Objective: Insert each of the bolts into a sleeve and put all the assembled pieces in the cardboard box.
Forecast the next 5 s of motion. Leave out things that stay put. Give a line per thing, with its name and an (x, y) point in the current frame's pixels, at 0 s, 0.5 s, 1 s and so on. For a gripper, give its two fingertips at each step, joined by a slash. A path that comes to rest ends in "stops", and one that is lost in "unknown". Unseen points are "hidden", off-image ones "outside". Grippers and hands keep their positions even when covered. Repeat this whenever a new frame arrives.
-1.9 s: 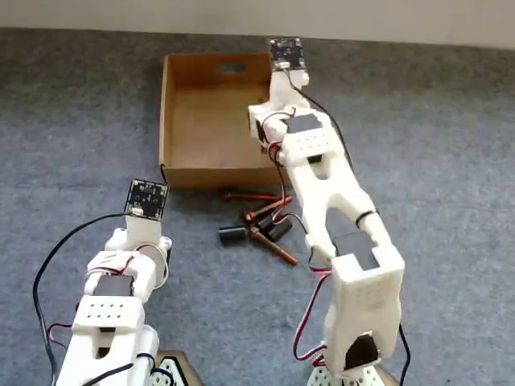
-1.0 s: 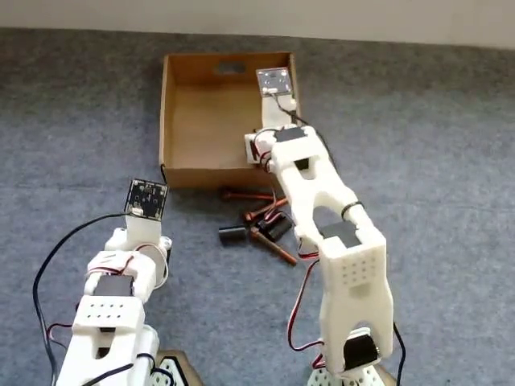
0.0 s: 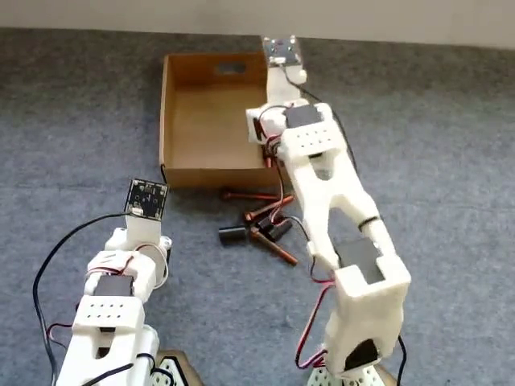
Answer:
left gripper: (145, 249)/(154, 251) (145, 249)/(154, 251) (145, 249)/(154, 251) (129, 250)/(139, 250) (105, 252)/(115, 249) stops
right gripper: (262, 131)/(282, 129) (274, 139)/(295, 136) (257, 197)/(277, 191) (234, 241)/(251, 225) (226, 245)/(240, 226) (227, 244)/(238, 227) (235, 244)/(245, 229) (245, 244)/(255, 230) (282, 246)/(295, 237) (330, 251)/(345, 248) (331, 254)/(347, 252)

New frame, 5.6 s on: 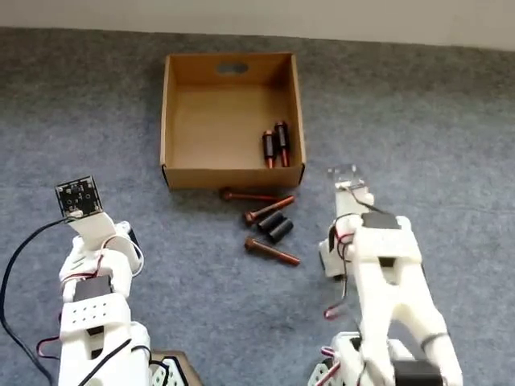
black sleeve: hidden (323, 232) (327, 239) (346, 233) stops
copper bolt: (271, 251) (271, 251) (271, 251) (271, 251) (271, 251) (271, 251) (272, 251) (270, 249) (253, 246) (238, 247) (234, 246)
left gripper: (109, 251)/(118, 248) (105, 244)/(115, 242) (142, 228)/(151, 230) (173, 226)/(188, 233) (210, 229)/(234, 242) (230, 231)/(253, 245) (239, 235)/(257, 248) (247, 236)/(254, 247) (235, 233)/(238, 243) (218, 230)/(225, 243) (210, 230)/(226, 240)
right gripper: (333, 258)/(348, 256) (313, 233)/(331, 230) (318, 239)/(336, 238) (336, 233)/(355, 235) stops

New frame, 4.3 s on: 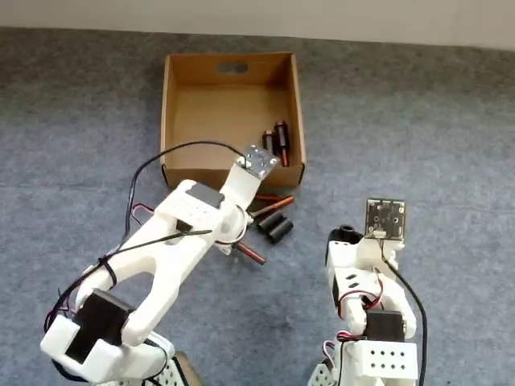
black sleeve: (346, 233) (346, 233) (346, 233) (346, 233) (346, 233) (347, 235) (349, 239) (341, 231) (325, 216) (309, 201) (301, 196)
copper bolt: (241, 247) (235, 246) (234, 246) (234, 246) (220, 252) (210, 256) (209, 255) (207, 234) (205, 199) (203, 164) (231, 154)
left gripper: (222, 231)/(224, 243) (213, 228)/(225, 243) (208, 235)/(229, 233) (208, 242)/(227, 233) (208, 240)/(223, 237) (206, 238)/(219, 240) (206, 237)/(218, 239) (203, 219)/(216, 220) (199, 189)/(214, 188) (195, 158)/(212, 157) (223, 149)/(243, 148)
right gripper: (336, 233)/(355, 235) (336, 233)/(355, 235) (336, 233)/(355, 235) (336, 233)/(355, 235) (336, 233)/(355, 235) (337, 235)/(356, 236) (339, 238)/(358, 240) (330, 230)/(350, 231) (314, 213)/(335, 212) (298, 197)/(320, 194) (290, 192)/(312, 188)

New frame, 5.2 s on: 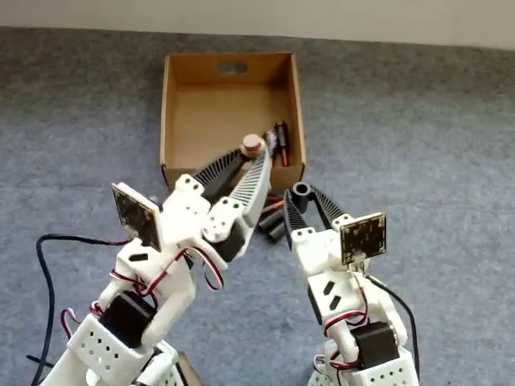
black sleeve: (300, 196) (300, 196) (302, 197) (305, 197) (303, 198) (303, 199) hidden hidden hidden hidden (312, 197)
copper bolt: (250, 157) (280, 152) (297, 156) (301, 159) (301, 170) (299, 171) (313, 178) (312, 185) (312, 188) (311, 192) (312, 196)
left gripper: (242, 151)/(263, 150) (272, 144)/(293, 145) (289, 147)/(309, 150) (293, 150)/(312, 153) (292, 161)/(311, 165) (291, 162)/(311, 166) (306, 170)/(323, 175) (305, 178)/(322, 183) (301, 176)/(321, 188) (287, 180)/(315, 197) (227, 193)/(257, 206)
right gripper: (289, 192)/(311, 188) (289, 192)/(311, 188) (291, 192)/(313, 188) (294, 191)/(316, 187) (292, 193)/(314, 189) (291, 194)/(314, 190) (303, 191)/(326, 189) stops

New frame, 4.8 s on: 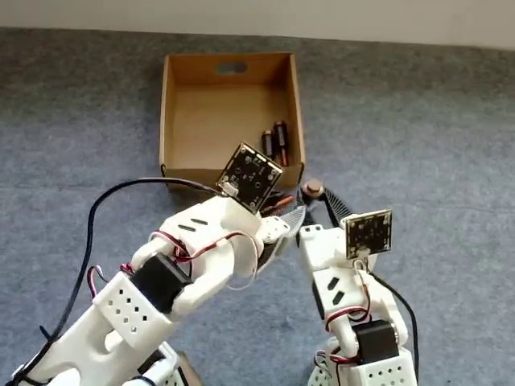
black sleeve: (311, 197) (312, 197) (324, 176) (301, 132) (282, 101) hidden hidden (258, 142) hidden hidden (255, 154)
copper bolt: (311, 196) (313, 196) (324, 175) (301, 132) (274, 113) (262, 133) (260, 138) (258, 143) hidden hidden (256, 157)
left gripper: (270, 189)/(305, 207) (164, 200)/(185, 203) (145, 236)/(158, 237) (143, 245)/(153, 245) (146, 246)/(156, 247) (152, 247)/(161, 249) stops
right gripper: (300, 191)/(323, 190) (301, 191)/(324, 190) (312, 169)/(338, 169) (289, 128)/(312, 128) (265, 112)/(282, 111) (255, 131)/(270, 130) (254, 138)/(268, 137) (252, 144)/(267, 143) (249, 148)/(268, 146) (249, 147)/(271, 144) (260, 139)/(284, 136)

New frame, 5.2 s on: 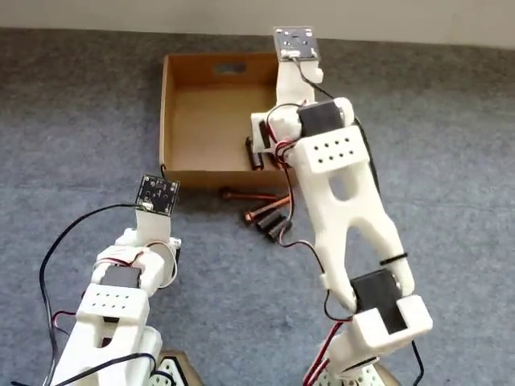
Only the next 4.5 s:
right gripper: (266, 138)/(290, 136) (254, 211)/(278, 205) (259, 221)/(282, 211) (263, 231)/(285, 218) (267, 240)/(289, 224) (269, 239)/(289, 226) (278, 240)/(294, 232) (291, 250)/(306, 243) (306, 263)/(320, 257) (312, 271)/(326, 266)

